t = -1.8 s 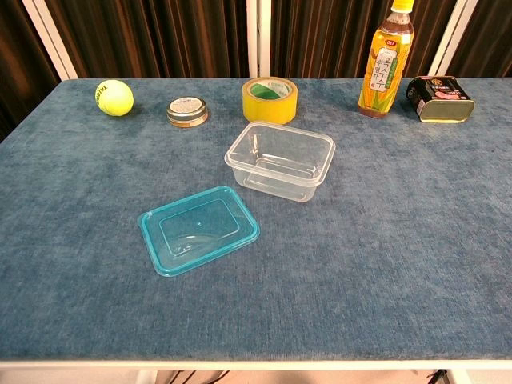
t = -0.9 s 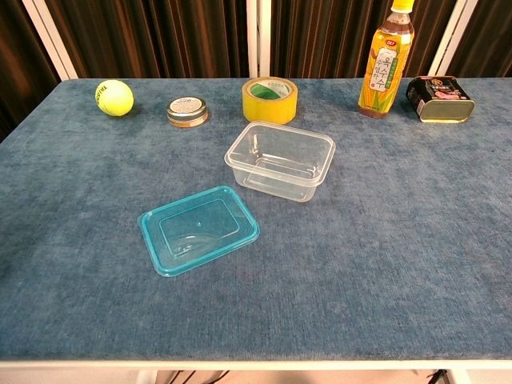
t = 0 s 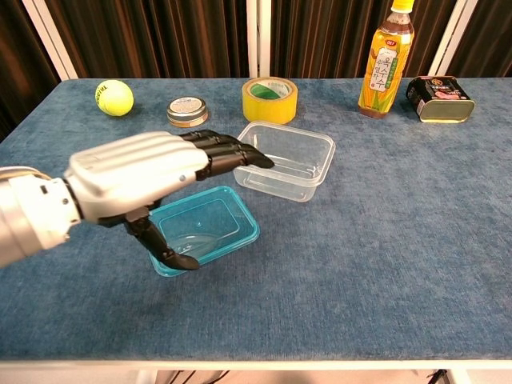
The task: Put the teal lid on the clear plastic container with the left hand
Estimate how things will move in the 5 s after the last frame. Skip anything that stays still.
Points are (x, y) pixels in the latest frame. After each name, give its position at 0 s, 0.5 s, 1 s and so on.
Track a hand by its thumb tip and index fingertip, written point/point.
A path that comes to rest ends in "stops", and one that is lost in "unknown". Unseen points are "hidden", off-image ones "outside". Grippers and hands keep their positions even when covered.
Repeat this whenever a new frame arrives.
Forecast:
teal plastic lid: (198, 230) (198, 230) (193, 206) (188, 186) (185, 182) (185, 182) (185, 182) (184, 179) (182, 154) (227, 123) (288, 133)
white and black robot hand: (196, 266)/(272, 165) (214, 278)/(280, 187) (193, 243)/(242, 161) (174, 215)/(212, 141) (172, 217)/(211, 149) (172, 211)/(207, 149) (173, 212)/(207, 153) (172, 211)/(207, 153) (167, 187)/(208, 127) (202, 157)/(258, 95) (259, 163)/(323, 110)

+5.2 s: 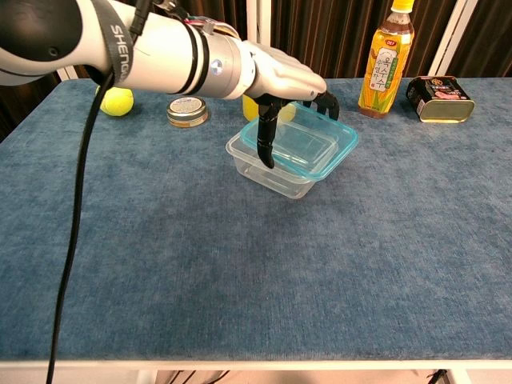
teal plastic lid: (299, 138) (290, 141) (282, 138) (286, 142) stops
white and black robot hand: (271, 166)/(334, 118) (262, 166)/(326, 122) (253, 161)/(319, 122) (255, 163)/(323, 128) (257, 163)/(320, 126) (259, 165)/(318, 125) (261, 167)/(319, 125) (262, 168)/(321, 124) (262, 167)/(323, 120) (251, 168)/(313, 119) (241, 184)/(302, 135)

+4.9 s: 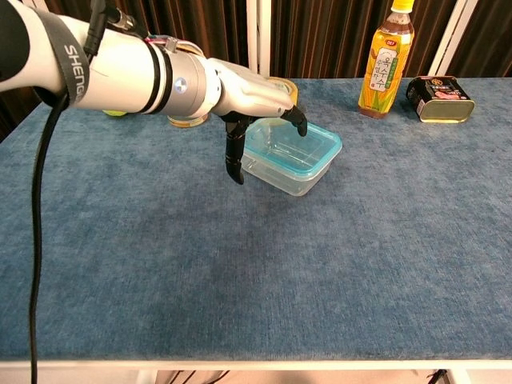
teal plastic lid: (286, 142) (285, 144) (284, 145) (284, 145) (283, 145) (285, 147) (289, 149) stops
clear plastic container: (286, 154) (285, 154) (284, 154) (284, 154) (283, 155) (284, 156) (289, 159) stops
white and black robot hand: (242, 182)/(303, 134) (238, 188)/(299, 139) (229, 183)/(290, 131) (198, 194)/(262, 140) (191, 201)/(255, 147) (192, 205)/(255, 150) (210, 212)/(282, 156) (234, 221)/(310, 164) (242, 228)/(315, 172) (243, 231)/(314, 176) (234, 198)/(295, 139)

